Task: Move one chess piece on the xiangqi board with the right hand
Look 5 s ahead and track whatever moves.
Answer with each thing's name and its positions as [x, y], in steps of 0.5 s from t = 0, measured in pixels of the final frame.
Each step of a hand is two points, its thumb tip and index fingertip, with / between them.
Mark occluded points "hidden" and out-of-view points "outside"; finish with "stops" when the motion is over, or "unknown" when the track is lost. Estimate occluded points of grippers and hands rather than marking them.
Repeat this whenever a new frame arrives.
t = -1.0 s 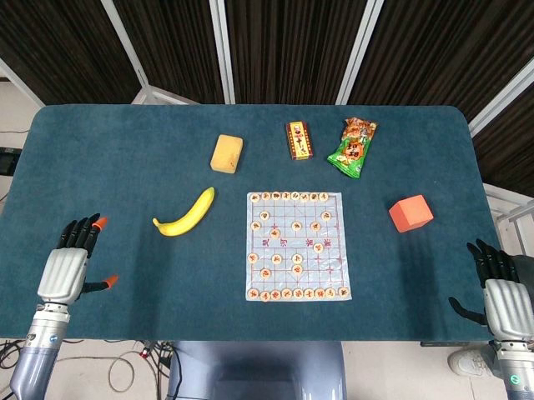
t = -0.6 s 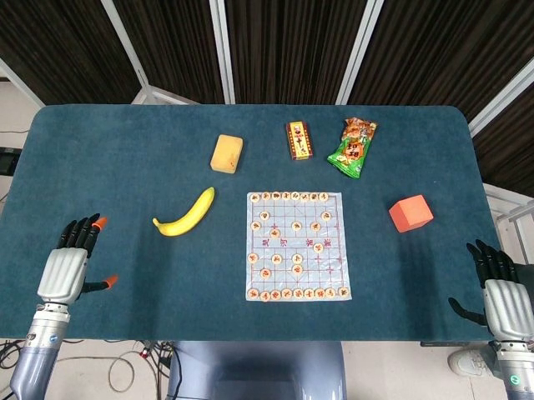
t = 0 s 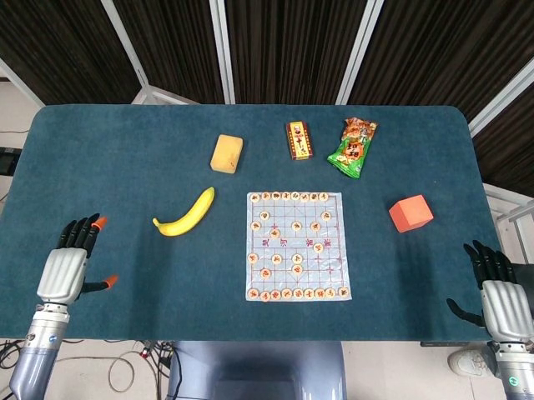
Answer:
left robot hand: [117, 276]/[106, 218] [116, 275]/[104, 217] [115, 274]/[103, 216] [116, 273]/[102, 215] [116, 273]/[101, 214] [117, 273]/[101, 214] [117, 272]/[101, 214] stops
right robot hand: [448, 300]/[465, 245] [441, 292]/[457, 238] [407, 281]/[412, 229] [379, 266]/[373, 224] [350, 269]/[336, 237] [323, 279]/[308, 250] [312, 283]/[296, 254] [309, 286]/[294, 258] stops

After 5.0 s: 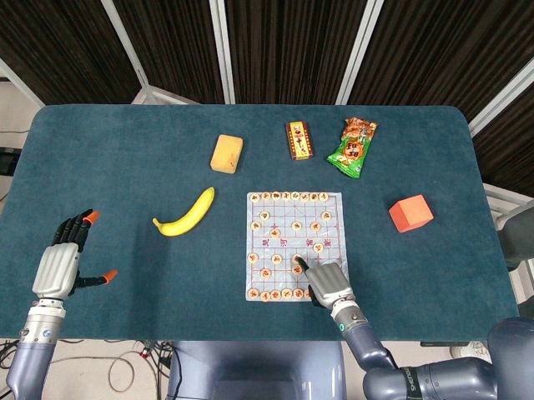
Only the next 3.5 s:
right robot hand: [310, 286]/[297, 258] [309, 287]/[297, 259] [309, 286]/[296, 257] [309, 284]/[298, 255] [309, 281]/[299, 252] [307, 279]/[298, 250] [300, 276]/[289, 245] [328, 272]/[319, 228]

